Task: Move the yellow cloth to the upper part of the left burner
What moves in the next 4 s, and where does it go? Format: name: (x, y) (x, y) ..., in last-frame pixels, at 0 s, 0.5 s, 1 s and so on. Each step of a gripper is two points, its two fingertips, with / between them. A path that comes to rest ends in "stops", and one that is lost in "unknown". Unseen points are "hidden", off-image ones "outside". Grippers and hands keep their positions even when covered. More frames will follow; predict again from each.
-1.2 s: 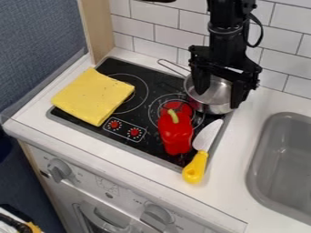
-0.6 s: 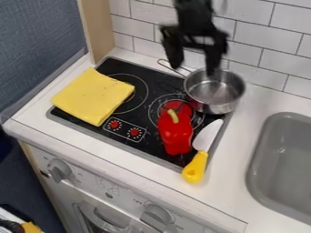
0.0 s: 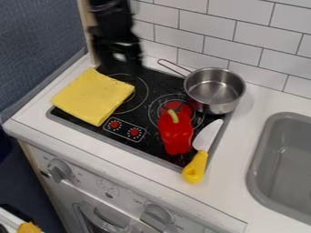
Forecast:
yellow cloth: (93, 96) (93, 96) (93, 96) (95, 94) (105, 81) (115, 75) (125, 73) (135, 71) (141, 70)
black robot gripper: (108, 71)/(135, 75) (74, 81)/(96, 92) (65, 89)/(89, 101) (74, 99)/(97, 110) (85, 87)/(110, 94) (95, 75)/(122, 80) (105, 62)/(133, 67) (115, 49)/(144, 54) (121, 43)/(150, 48)

